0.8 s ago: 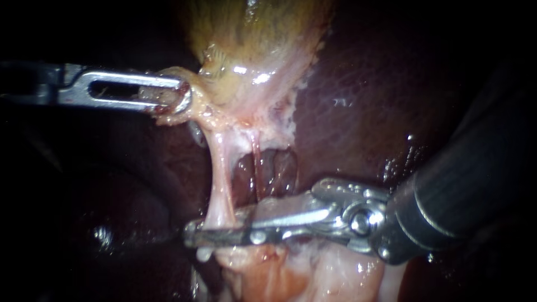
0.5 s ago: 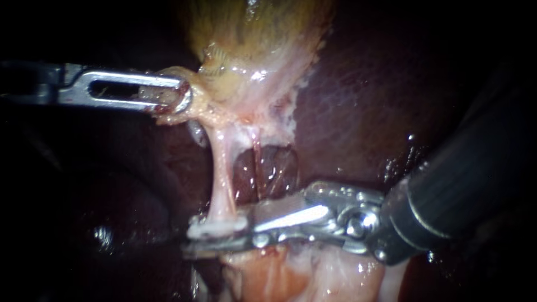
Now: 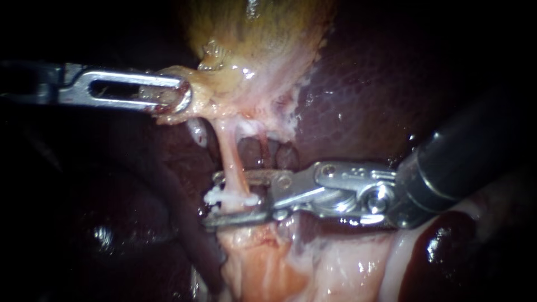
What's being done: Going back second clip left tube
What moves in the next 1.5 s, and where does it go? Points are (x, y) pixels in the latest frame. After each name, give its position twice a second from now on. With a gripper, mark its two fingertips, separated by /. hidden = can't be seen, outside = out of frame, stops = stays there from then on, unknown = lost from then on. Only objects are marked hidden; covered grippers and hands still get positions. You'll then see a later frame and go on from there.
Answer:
left gripper: (191, 93)/(187, 99) (203, 94)/(199, 100) (215, 96)/(210, 102) (225, 96)/(220, 103)
right gripper: (204, 224)/(213, 178) (250, 215)/(256, 166) (296, 206)/(299, 153) (332, 199)/(333, 143)

